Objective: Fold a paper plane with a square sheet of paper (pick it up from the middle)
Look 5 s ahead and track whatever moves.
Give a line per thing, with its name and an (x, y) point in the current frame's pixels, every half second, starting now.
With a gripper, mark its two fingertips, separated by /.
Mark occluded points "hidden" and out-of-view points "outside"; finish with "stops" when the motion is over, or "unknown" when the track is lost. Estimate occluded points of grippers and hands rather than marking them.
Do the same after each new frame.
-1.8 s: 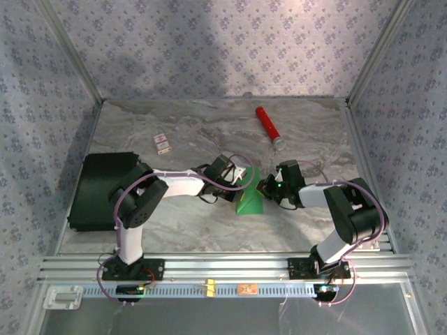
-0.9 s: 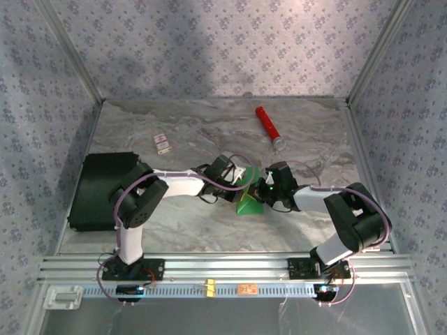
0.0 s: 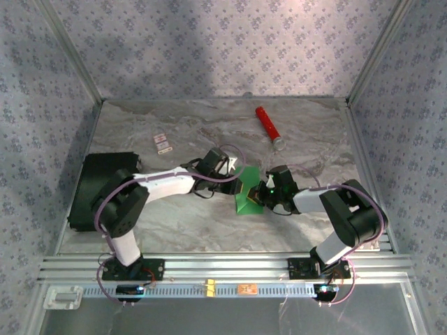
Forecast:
robot's left gripper: (234, 188)/(240, 189) (242, 201)/(244, 201) (246, 206)/(248, 206) (245, 209)/(247, 209) (243, 211)/(245, 211) (236, 217)/(238, 217) (245, 202)/(246, 202) (243, 208)/(244, 208) stops
robot's right gripper: (248, 196)/(248, 196) (248, 196)/(248, 196) (248, 196)/(248, 196) (248, 196)/(248, 196) (248, 196)/(248, 196) (248, 196)/(249, 196) (249, 195)/(249, 196) (249, 196)/(250, 196) (245, 199)/(246, 199) (253, 196)/(253, 196) (265, 187)/(265, 187)

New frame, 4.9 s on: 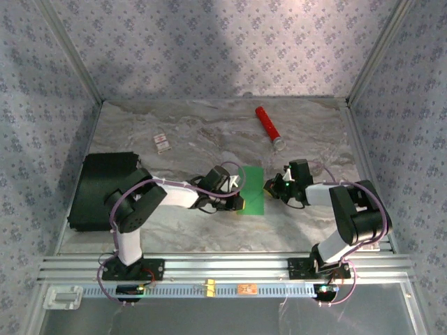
robot's left gripper: (243, 207)/(243, 207) (243, 207)/(243, 207) (243, 206)/(244, 206) (249, 203)/(250, 203) (244, 207)/(246, 207) (251, 200)/(253, 200) (249, 206)/(250, 206) (239, 213)/(241, 213) (235, 206)/(236, 206) (243, 202)/(244, 201) (243, 207)/(244, 207)
robot's right gripper: (264, 188)/(264, 188) (254, 190)/(254, 190) (254, 194)/(255, 194) stops

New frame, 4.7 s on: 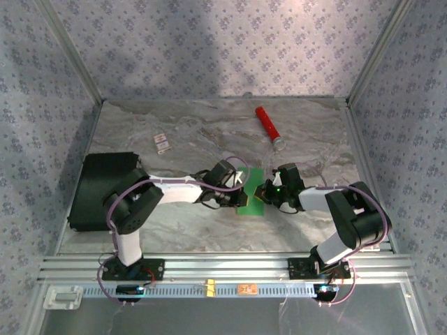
robot's left gripper: (246, 204)/(247, 204) (243, 207)/(244, 207) (243, 207)/(243, 207) (243, 207)/(243, 207) (242, 202)/(245, 202) (244, 191)/(246, 191) (239, 199)/(240, 200) stops
robot's right gripper: (255, 194)/(255, 194) (254, 192)/(254, 193) (248, 201)/(248, 201) (265, 189)/(265, 189) (264, 190)/(265, 191) (262, 200)/(264, 202) (256, 205)/(259, 208) (254, 207)/(260, 211) (253, 208)/(259, 212) (252, 207)/(259, 211) (251, 204)/(258, 208)

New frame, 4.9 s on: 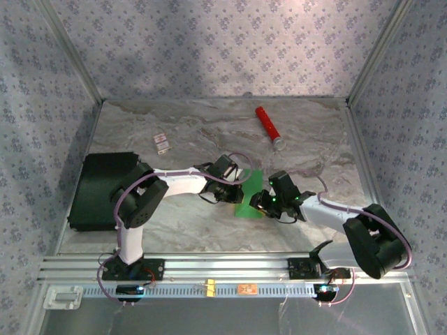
green paper sheet: (249, 193) (249, 193) (249, 193) (249, 193) (249, 193) (249, 193) (251, 191) (269, 187) (274, 188) (260, 192) (249, 195)
robot's left gripper: (240, 201)/(241, 201) (240, 201)/(241, 201) (240, 201)/(241, 201) (240, 201)/(241, 201) (240, 201)/(241, 201) (240, 201)/(241, 201) (236, 199)/(241, 199) (214, 191)/(220, 190) (194, 181)/(201, 179) (181, 182)/(189, 179) (195, 186)/(203, 184)
robot's right gripper: (251, 204)/(257, 209) (254, 206)/(260, 210) (253, 206)/(260, 210) (252, 195)/(258, 200) (254, 190)/(259, 195) (256, 191)/(258, 193) (258, 191)/(259, 191) (273, 178)/(274, 178) (276, 181)/(276, 181) (240, 190)/(244, 189) (259, 190)/(263, 192)

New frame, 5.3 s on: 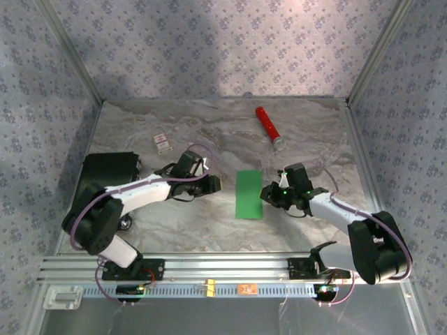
robot's left gripper: (213, 189)/(220, 187) (226, 196)/(233, 193) (233, 195)/(240, 192) (236, 196)/(242, 194) (238, 196)/(243, 194) (239, 195)/(241, 194) (232, 191)/(232, 191) (229, 191)/(229, 191) stops
robot's right gripper: (260, 196)/(262, 197) (257, 198)/(258, 198) (259, 199)/(259, 200) (259, 199)/(260, 200) (259, 199)/(260, 200) (259, 199)/(260, 200) (253, 194)/(259, 198) (228, 213)/(240, 204) (224, 217)/(235, 204) (229, 212)/(235, 205) (232, 211)/(236, 207)

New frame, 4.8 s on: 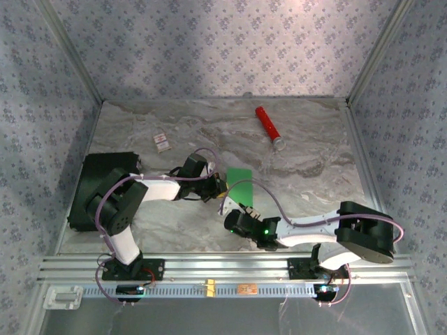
green paper sheet: (240, 192) (240, 192) (240, 191) (237, 192) (234, 200) (234, 203) stops
robot's left gripper: (228, 191)/(228, 191) (228, 191)/(228, 191) (221, 191)/(228, 186) (212, 186)/(219, 181) (219, 178)/(223, 175) (233, 187)/(234, 186) stops
robot's right gripper: (232, 212)/(236, 207) (233, 210)/(235, 208) (232, 209)/(232, 209) (231, 206)/(231, 206) (228, 215)/(229, 215) (229, 217)/(229, 217) (234, 213)/(234, 213) (239, 208)/(239, 207) stops

